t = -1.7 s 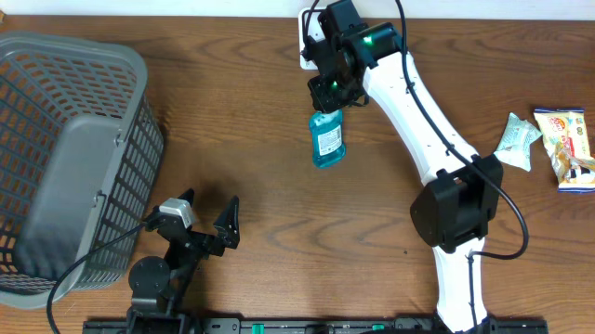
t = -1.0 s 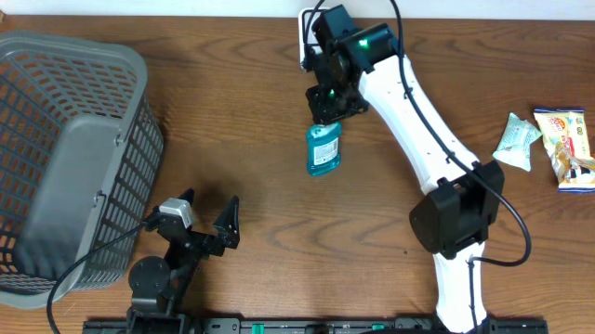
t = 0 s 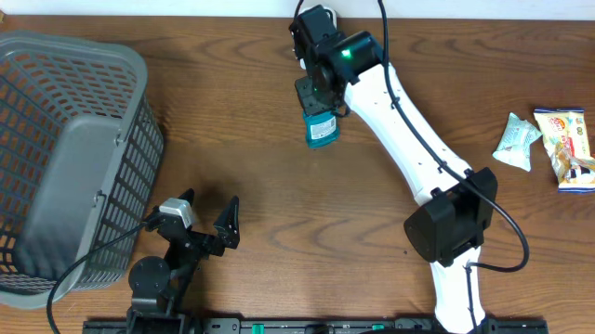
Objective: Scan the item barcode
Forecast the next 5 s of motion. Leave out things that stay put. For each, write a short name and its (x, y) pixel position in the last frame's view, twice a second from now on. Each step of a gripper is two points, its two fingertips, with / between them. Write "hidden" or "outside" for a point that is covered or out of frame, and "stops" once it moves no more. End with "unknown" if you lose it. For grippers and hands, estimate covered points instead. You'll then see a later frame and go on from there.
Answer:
blue mouthwash bottle: (320, 123) (325, 118) (331, 112) (331, 112) (331, 112) (331, 112) (331, 112) (331, 112) (331, 112) (331, 112) (328, 123)
robot's right gripper: (317, 100)/(325, 97) (324, 95)/(342, 97) (311, 91)/(358, 80) (329, 105)/(363, 73) (340, 111)/(370, 85) (363, 125)/(398, 83) (353, 130)/(393, 106) (324, 120)/(353, 88) (320, 117)/(343, 87) (308, 115)/(326, 89) (318, 107)/(324, 98)

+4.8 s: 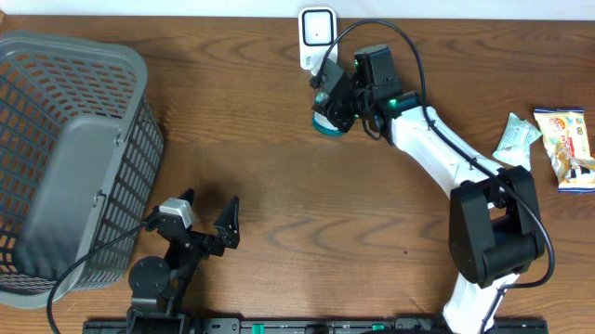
blue mouthwash bottle: (330, 112) (324, 139) (318, 165) (321, 180) hidden (347, 49) (331, 23) (326, 14) (324, 28) (379, 52) hidden
robot's right gripper: (315, 107)/(324, 95) (322, 119)/(329, 111) (307, 152)/(310, 145) (312, 160)/(313, 152) (327, 88)/(338, 80) (334, 27)/(345, 23) (312, 12)/(319, 6) (305, 8)/(311, 2) (302, 19)/(307, 12) (352, 40)/(358, 32) (479, 75)/(490, 71)

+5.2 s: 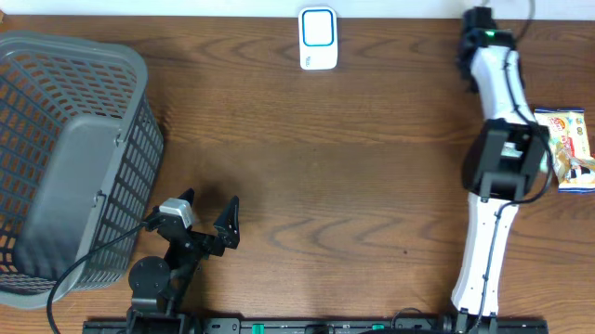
small pale teal packet: (520, 155) (520, 160) (521, 165) stops
robot's right gripper: (509, 89)/(526, 87) (534, 33)/(588, 50) (510, 63)/(566, 90) (493, 67)/(544, 96) (450, 45)/(507, 48) (407, 16)/outside (431, 6)/outside (446, 60)/(524, 25) (454, 152)/(528, 132) (447, 180)/(512, 169) (434, 184)/(489, 177)

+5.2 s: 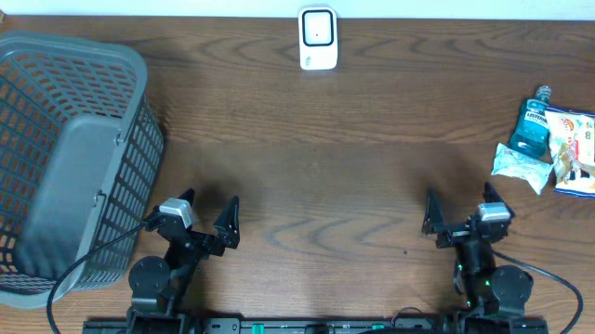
robot's left gripper: (194, 192)/(235, 199) (194, 192)/(235, 199) (194, 192)/(235, 199) (194, 192)/(235, 199) (194, 192)/(235, 199) (193, 192)/(235, 199) (162, 193)/(207, 189) stops

